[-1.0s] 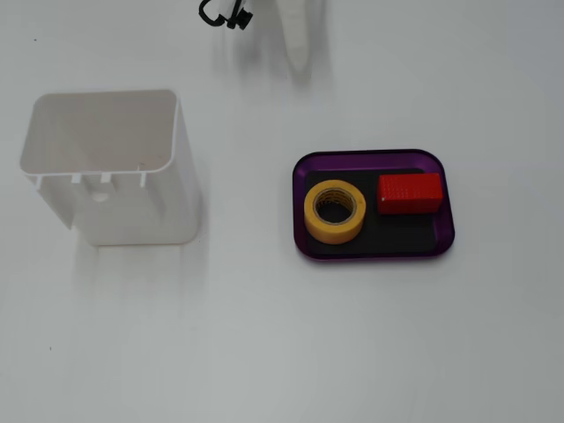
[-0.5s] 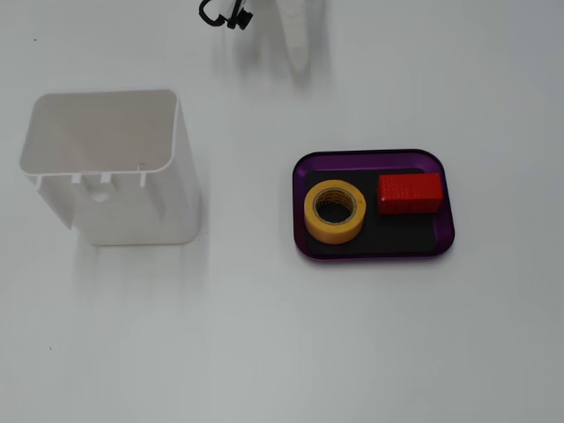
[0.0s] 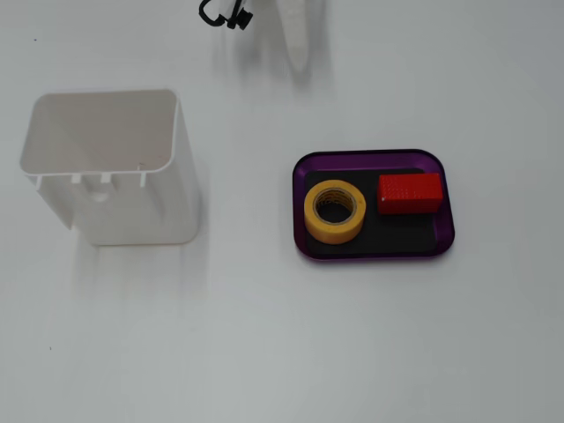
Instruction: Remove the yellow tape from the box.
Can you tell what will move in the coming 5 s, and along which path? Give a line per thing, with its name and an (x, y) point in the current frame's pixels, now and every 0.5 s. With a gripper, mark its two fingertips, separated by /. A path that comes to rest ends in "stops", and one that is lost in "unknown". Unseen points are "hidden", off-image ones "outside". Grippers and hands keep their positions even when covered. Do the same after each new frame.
yellow tape roll: (335, 211) (335, 211) (335, 211) (335, 211) (335, 211) (335, 211) (335, 211) (335, 209) (342, 176) (355, 93) (328, 90)
white robot gripper: (300, 71)/(298, 67) (299, 64)/(297, 62) (295, 35)/(293, 35) (335, 169)/(328, 153) (331, 191)/(323, 164) (332, 198)/(323, 170) (332, 205)/(323, 177) (330, 208)/(323, 185) (339, 176)/(334, 162) (351, 93)/(347, 84) (326, 91)/(323, 82)

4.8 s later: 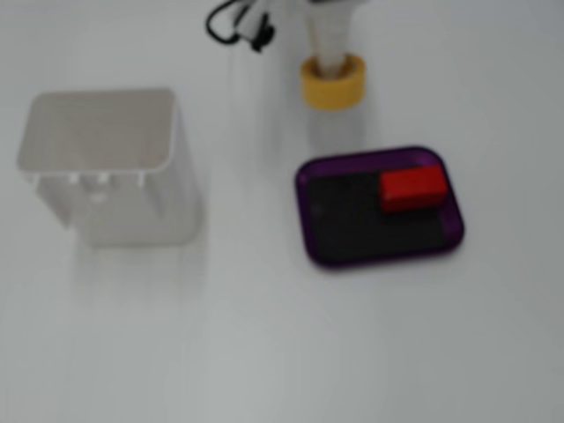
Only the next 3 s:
yellow tape roll: (333, 82) (321, 102) (321, 108) stops
white robot gripper: (330, 82)/(328, 74) (318, 104)/(315, 94) (323, 103)/(315, 91) (298, 53)/(294, 49) (282, 67)/(281, 63) (284, 74)/(282, 70) (285, 72)/(283, 69)

